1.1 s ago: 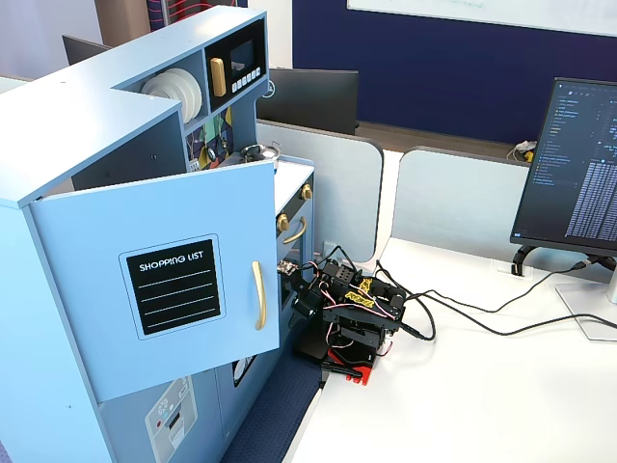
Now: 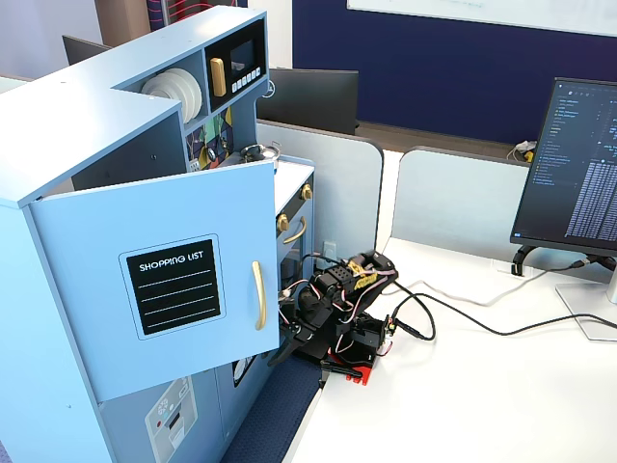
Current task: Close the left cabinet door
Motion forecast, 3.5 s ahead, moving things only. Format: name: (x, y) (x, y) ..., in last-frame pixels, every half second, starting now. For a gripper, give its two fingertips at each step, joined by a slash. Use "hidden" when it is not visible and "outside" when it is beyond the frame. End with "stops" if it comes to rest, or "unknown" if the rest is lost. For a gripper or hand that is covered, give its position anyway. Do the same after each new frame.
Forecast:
light blue cabinet door with shopping list: (168, 276) (168, 276) (168, 276) (164, 272) (146, 256) (127, 249) stops
black robot gripper: (258, 355)/(269, 366) (264, 365)/(276, 374) (269, 374)/(283, 382) (261, 372)/(275, 380) (202, 323)/(211, 334) (198, 299)/(202, 311) (243, 285)/(249, 286) (271, 277)/(277, 271)

